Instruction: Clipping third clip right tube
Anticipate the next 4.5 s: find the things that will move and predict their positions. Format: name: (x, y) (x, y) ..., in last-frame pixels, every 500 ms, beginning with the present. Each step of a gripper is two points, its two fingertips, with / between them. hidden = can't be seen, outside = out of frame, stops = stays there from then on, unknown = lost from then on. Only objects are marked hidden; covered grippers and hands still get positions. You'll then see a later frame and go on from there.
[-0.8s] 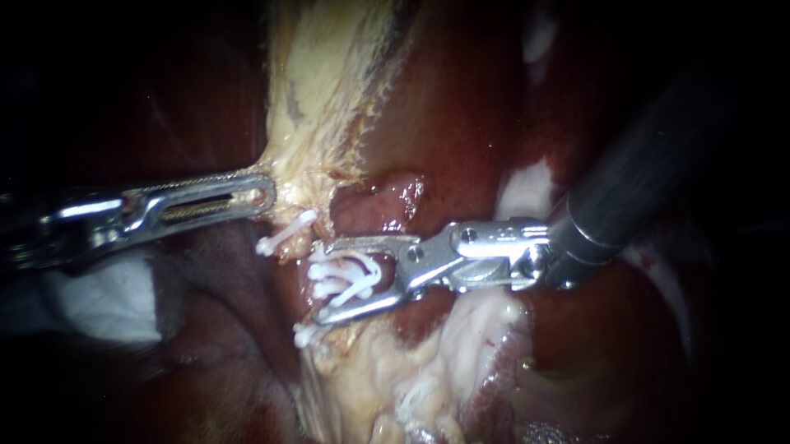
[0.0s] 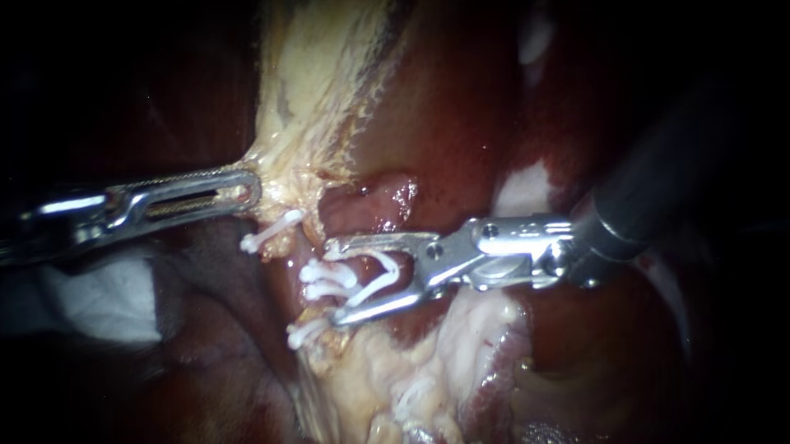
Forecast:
white surgical clip: (365, 276) (372, 268) (372, 262) (353, 265) (342, 276) (338, 290) (334, 296) (331, 280) (324, 260) (318, 245)
yellowish gallbladder: (321, 96) (318, 98) (317, 99) (320, 99) (320, 99) (322, 97) (328, 97) (334, 96) stops
thin tissue tube: (316, 243) (316, 248) (316, 254) (318, 259) (318, 263) (315, 264) (316, 264) (323, 257) (323, 246) (320, 238)
left gripper: (259, 190)/(253, 173) (257, 196)/(251, 178) (256, 202)/(250, 184) (261, 205)/(255, 188) (263, 206)/(257, 189) (263, 201)/(257, 183) (275, 202)/(268, 184) (285, 203)/(277, 187) stops
right gripper: (327, 245)/(333, 319) (332, 238)/(339, 312) (332, 232)/(340, 306) (316, 237)/(320, 308) (306, 248)/(309, 322) (302, 261)/(302, 335) (297, 268)/(298, 341) (290, 256)/(295, 325) (280, 240)/(286, 301) (276, 233)/(277, 275)

